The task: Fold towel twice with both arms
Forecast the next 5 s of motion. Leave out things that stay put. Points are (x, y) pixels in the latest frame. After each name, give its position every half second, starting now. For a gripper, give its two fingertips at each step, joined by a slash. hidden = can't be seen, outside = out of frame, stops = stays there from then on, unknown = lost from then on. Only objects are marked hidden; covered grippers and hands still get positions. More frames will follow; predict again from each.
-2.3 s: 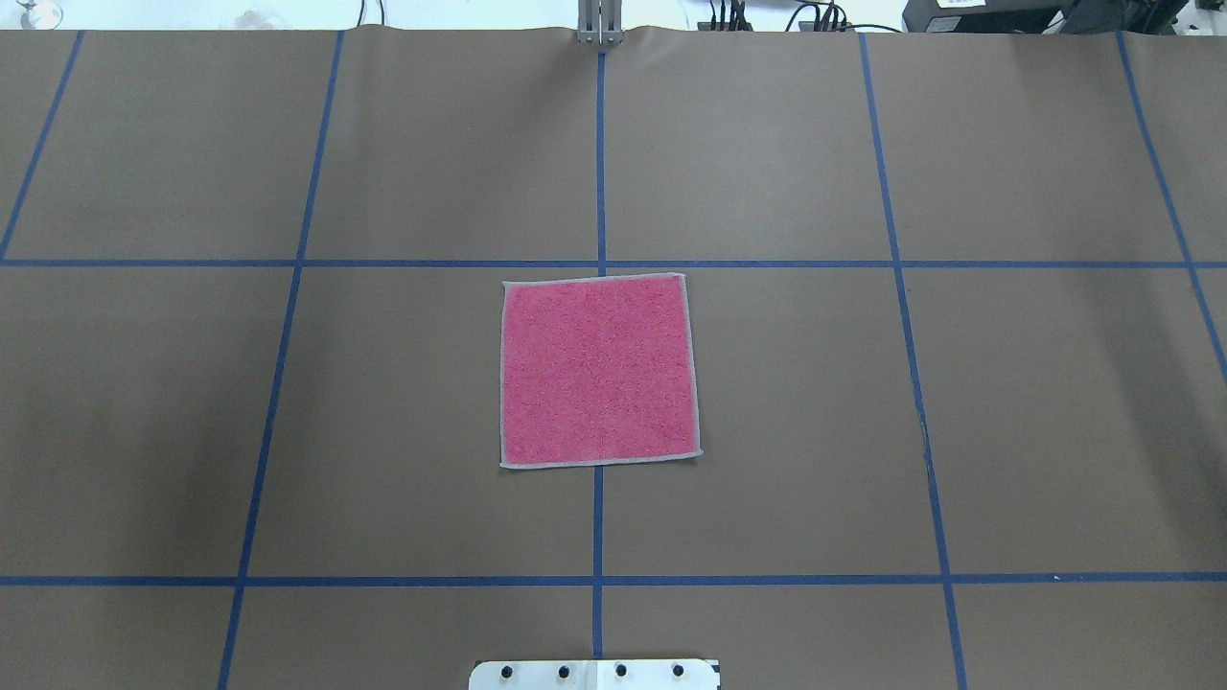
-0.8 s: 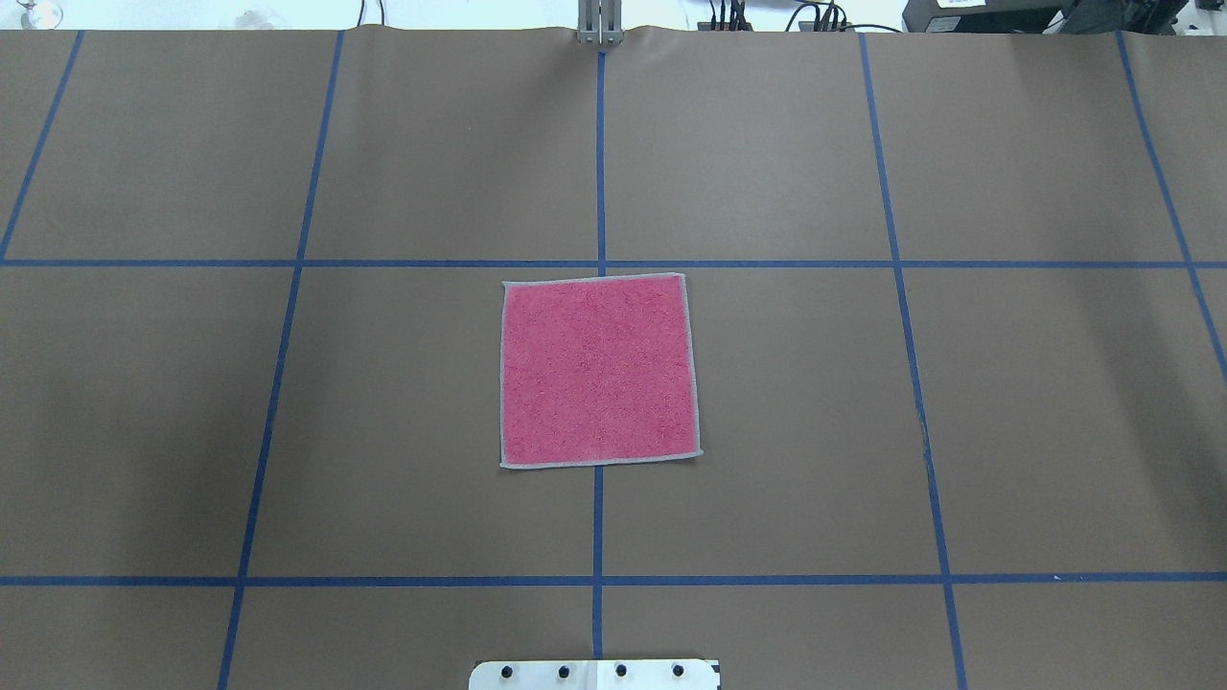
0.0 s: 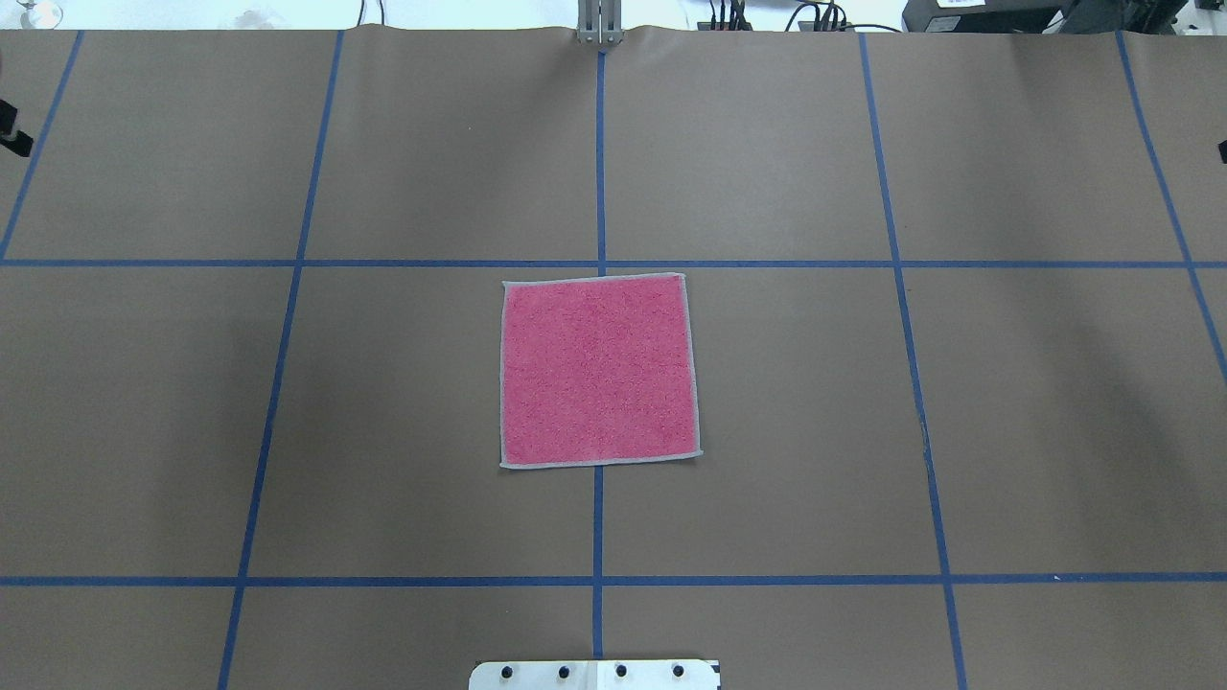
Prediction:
robot's left gripper: outside/(38, 155) (188, 207)/(262, 193) (357, 298)/(424, 274) (448, 376)/(510, 344) (477, 429)/(539, 399) (486, 451)/(548, 423) (489, 459)/(549, 433) (490, 464)/(548, 439) (497, 464)/(549, 441) (504, 463)/(548, 445) (513, 462)/(546, 447)
robot's right gripper: (1213, 161)/outside (1044, 205)/(1120, 210) (967, 230)/(1037, 238) (885, 253)/(950, 269) (850, 281)/(914, 297) stops

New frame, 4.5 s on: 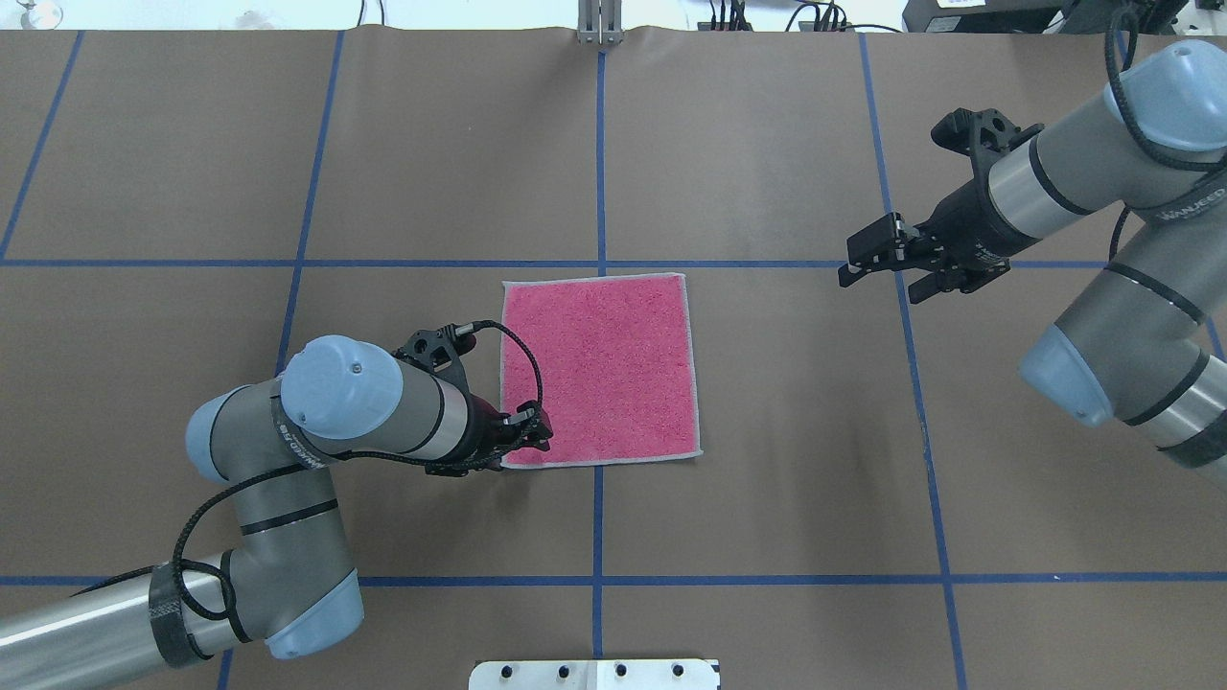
robot's left gripper: (504, 463)/(547, 445) (514, 461)/(546, 447) (540, 451)/(541, 451) stops
robot's right gripper: (842, 281)/(906, 297) (841, 282)/(906, 297) (833, 284)/(897, 300) (787, 300)/(853, 318) (712, 327)/(779, 349) (658, 363)/(722, 388) (652, 391)/(713, 415) (653, 398)/(716, 422) (654, 411)/(713, 433) (654, 421)/(712, 441) (653, 428)/(709, 447)

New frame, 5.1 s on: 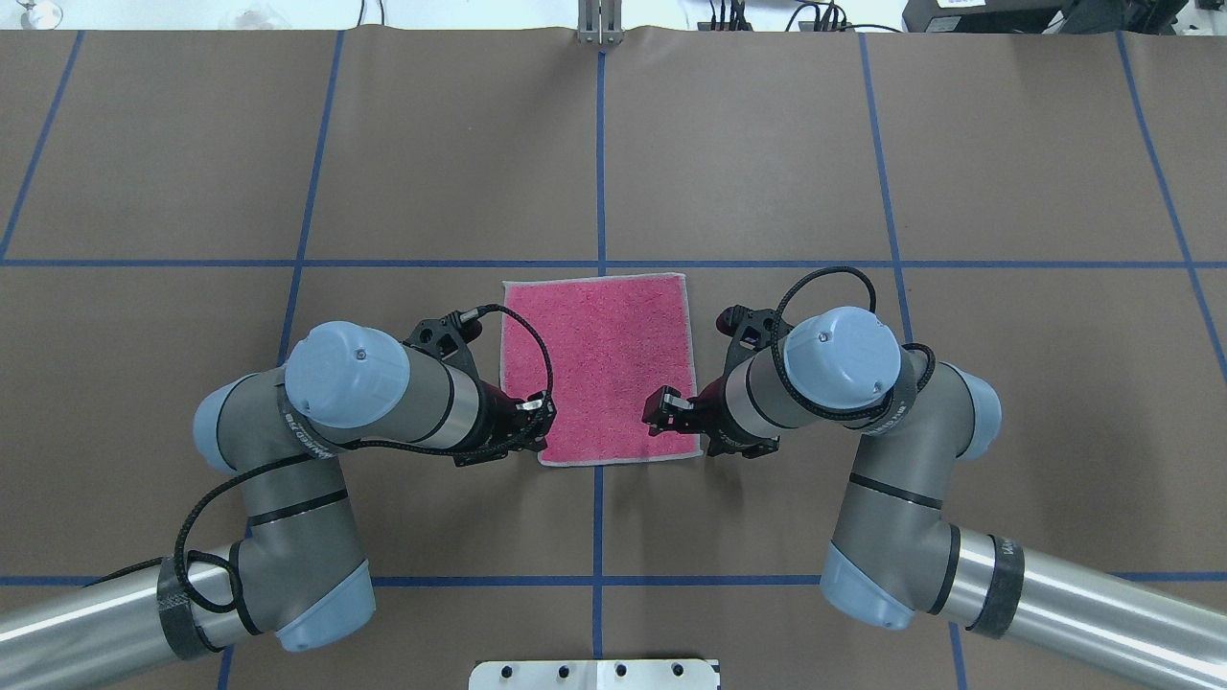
pink and grey towel: (598, 370) (598, 370) (598, 370) (599, 363) (600, 356) (602, 334) (604, 324) (606, 320) (604, 318) stops
robot's left gripper: (543, 443)/(544, 443) (544, 443)/(544, 443) (544, 443)/(544, 443) (544, 440)/(544, 440) (537, 406)/(537, 406) (539, 360)/(540, 360) (535, 336)/(535, 336) (529, 328)/(529, 328) (525, 329)/(526, 329) (516, 321)/(516, 321) (512, 307)/(513, 307)
robot's right gripper: (653, 429)/(709, 448) (655, 434)/(706, 451) (672, 444)/(694, 452) (682, 449)/(683, 449) (683, 422)/(684, 422) (694, 375)/(694, 375) (687, 328)/(687, 329) (680, 299)/(681, 299) (676, 282)/(677, 282) (669, 272)/(670, 272) (674, 270)/(675, 270)

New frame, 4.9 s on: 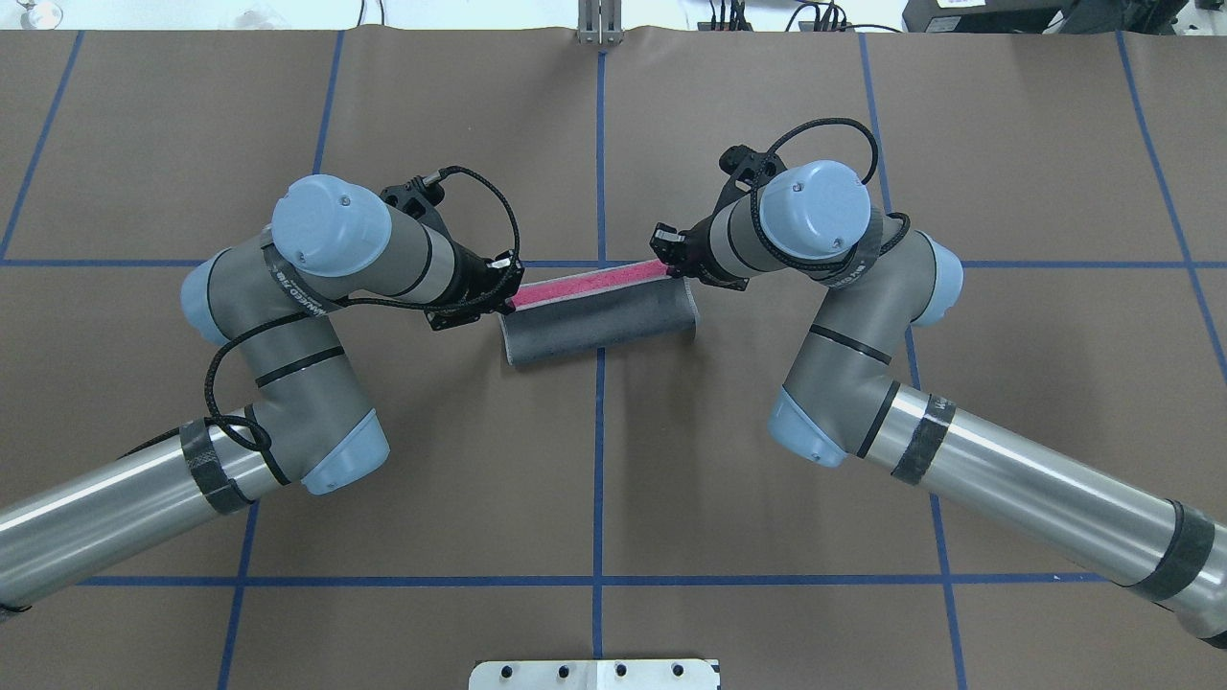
pink and grey towel: (598, 312) (601, 310) (602, 309) (601, 306) (600, 305) (600, 305) (600, 305) (600, 305) (599, 305) (592, 315) (575, 358)
robot's left gripper: (511, 308)/(512, 308) (523, 302)/(523, 302) (521, 300)/(522, 299) (510, 305)/(533, 289) (489, 301)/(543, 262) (471, 268)/(526, 226) (467, 262)/(522, 219) (467, 264)/(522, 220) (466, 261)/(521, 217) (461, 253)/(516, 208) (457, 244)/(512, 198)
robot's right gripper: (673, 270)/(674, 271) (673, 268)/(673, 268) (669, 266)/(669, 266) (665, 263)/(681, 271) (643, 248)/(700, 277) (647, 263)/(705, 294) (653, 287)/(712, 317) (656, 301)/(712, 330) (670, 316)/(698, 330) (683, 332)/(684, 333) (634, 384)/(635, 384)

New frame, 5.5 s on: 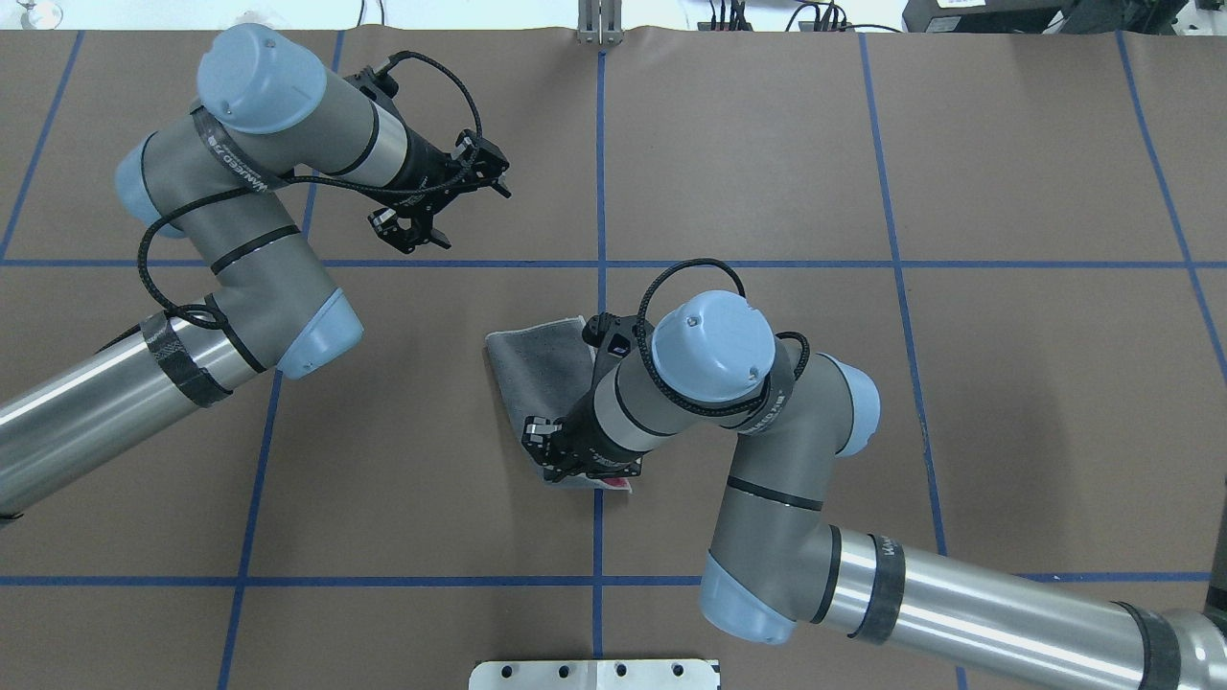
pink and grey towel: (558, 402) (546, 413) (533, 423) (521, 434) stops
robot's left gripper: (451, 241)/(506, 195) (448, 241)/(502, 195) (447, 238)/(502, 191) (428, 224)/(482, 176) (371, 238)/(425, 190) (365, 351)/(422, 309) (404, 475)/(465, 431) (429, 536)/(489, 496) (439, 545)/(494, 511) (448, 543)/(497, 512) (451, 540)/(492, 515)
robot's right gripper: (550, 471)/(551, 471) (493, 479)/(495, 479) (459, 473)/(478, 478) (452, 445)/(520, 465) (580, 340)/(652, 370) (686, 275)/(755, 302) (736, 269)/(805, 289) (737, 272)/(807, 290) (734, 276)/(804, 294) stops

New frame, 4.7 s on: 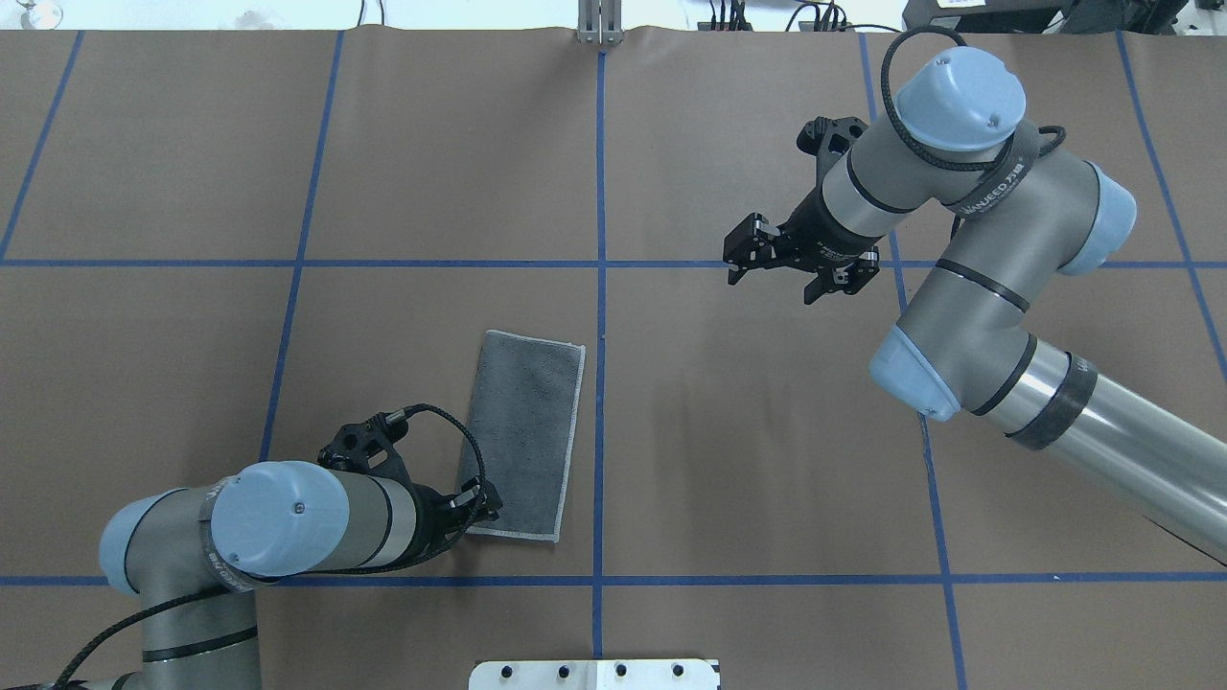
pink and grey towel: (520, 435) (520, 435) (520, 435) (528, 435) (535, 429) (537, 410) (538, 393) (525, 389) (512, 386) (497, 374) (495, 372)
robot's left gripper: (449, 542)/(495, 513) (453, 538)/(491, 515) (473, 528)/(480, 524) (499, 520)/(500, 519) (536, 498)/(537, 498) (548, 428)/(549, 427) (534, 363)/(535, 363) (500, 372)/(501, 371) (489, 368)/(489, 367) (475, 343)/(476, 342) (467, 342)/(467, 341)

